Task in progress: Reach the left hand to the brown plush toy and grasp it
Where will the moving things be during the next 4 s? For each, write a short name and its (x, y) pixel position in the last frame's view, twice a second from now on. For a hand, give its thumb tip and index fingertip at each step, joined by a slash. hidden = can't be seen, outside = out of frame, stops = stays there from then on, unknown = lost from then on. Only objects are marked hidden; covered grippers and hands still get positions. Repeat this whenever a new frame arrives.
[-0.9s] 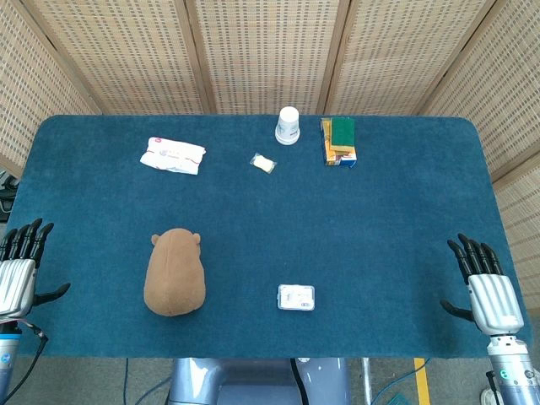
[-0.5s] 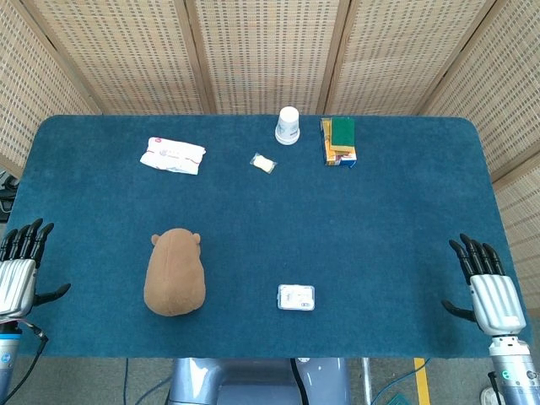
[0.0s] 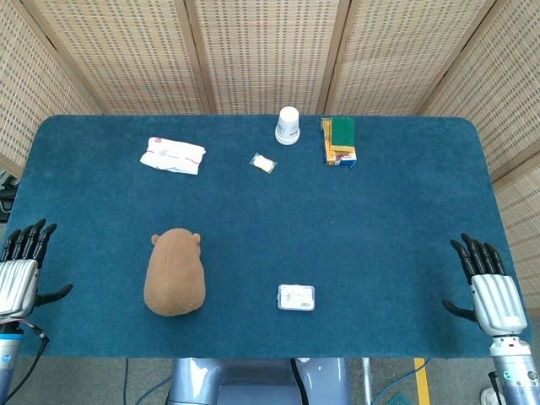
left robot hand: (73, 285)/(56, 224) (77, 284)/(60, 224) (96, 257)/(96, 230) (122, 231)/(124, 214) (138, 235)/(140, 224) (152, 241)/(154, 231) (157, 241)/(160, 233) (160, 240)/(164, 234) (161, 241)/(164, 235)
right robot hand: (443, 300)/(451, 240) (443, 300)/(451, 240) (442, 301)/(449, 241) (443, 300)/(450, 240) (448, 298)/(459, 238) (450, 298)/(462, 236) stops

